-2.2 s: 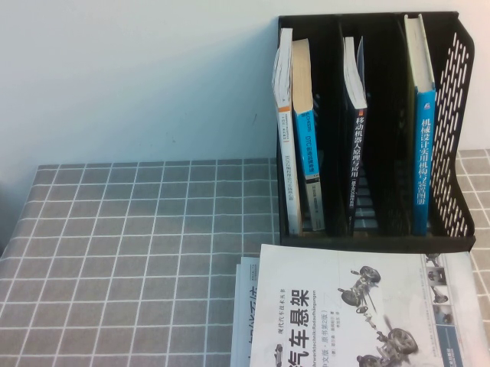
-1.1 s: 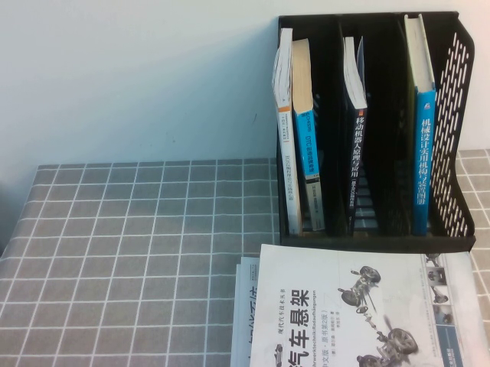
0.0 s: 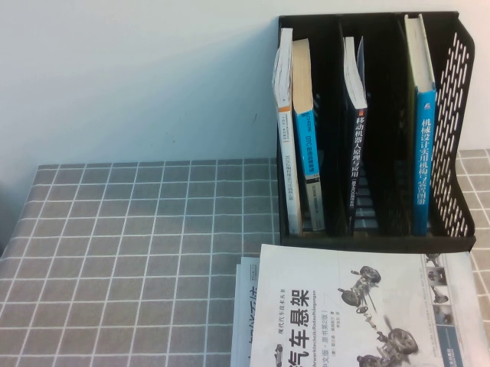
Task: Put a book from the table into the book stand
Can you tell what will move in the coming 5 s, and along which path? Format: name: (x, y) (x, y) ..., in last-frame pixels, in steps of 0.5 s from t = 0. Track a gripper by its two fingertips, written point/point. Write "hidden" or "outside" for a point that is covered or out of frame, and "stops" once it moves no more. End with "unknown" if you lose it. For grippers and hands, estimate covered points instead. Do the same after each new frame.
white car suspension book: (366, 321) (366, 321) (366, 321) (366, 321) (366, 321) (366, 321) (366, 321) (327, 318) (307, 316) stops
robot's left gripper: outside outside outside outside (31, 292)/(31, 292) (135, 309)/(135, 309) (207, 292)/(207, 292) (209, 287)/(210, 286) (157, 297)/(171, 269) (205, 320)/(222, 295) (223, 325)/(237, 303)
robot's right gripper: outside outside outside outside outside outside outside (442, 328)/(442, 328) (422, 326)/(422, 326) stops

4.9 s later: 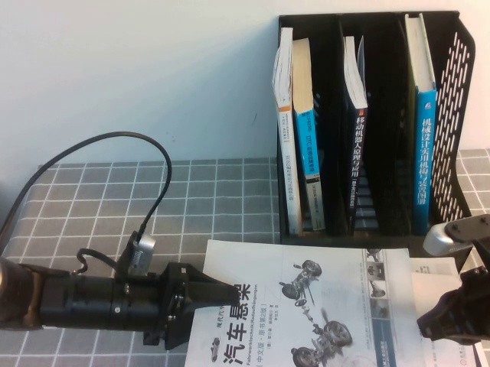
white car suspension book: (305, 316) (300, 302) (288, 268) (349, 136) (413, 9) (461, 69) (420, 111) (422, 114) (434, 107) (437, 120) (441, 109)
robot's left gripper: (223, 326)/(238, 301) (230, 319)/(233, 314) (227, 253)/(231, 249) (285, 112)/(291, 108) outside (415, 42)/(426, 39) (354, 90)/(365, 89) (393, 11)/(407, 11) (402, 28)/(416, 27) (407, 63)/(421, 62) (418, 28)/(433, 28)
robot's right gripper: (422, 325)/(422, 325) (423, 322)/(423, 322) outside outside outside outside outside outside outside outside outside

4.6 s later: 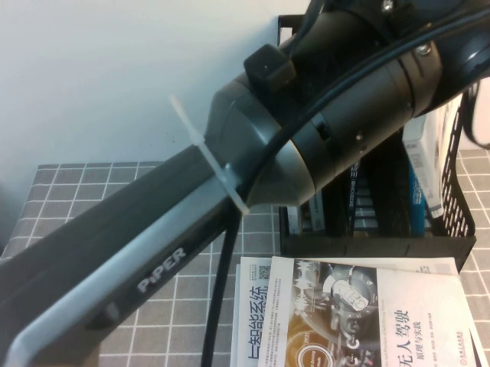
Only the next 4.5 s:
white car suspension book: (438, 122) (442, 106) (442, 120) (434, 130) (430, 128) (430, 128) (423, 116) (427, 105) (436, 103) (432, 107)
robot's left gripper: (416, 51)/(430, 50) (420, 28)/(435, 27) (448, 52)/(462, 52) (422, 79)/(434, 78) (416, 76)/(427, 75) (426, 80)/(437, 80) (406, 72)/(433, 69) (362, 24)/(403, 23) (336, 43)/(337, 43) (354, 109)/(355, 109)
robot's right gripper: outside (488, 97)/(488, 97) (467, 92)/(467, 92) outside outside outside (406, 230)/(406, 230) (399, 155)/(399, 155) (401, 141)/(401, 141) (406, 195)/(406, 195)

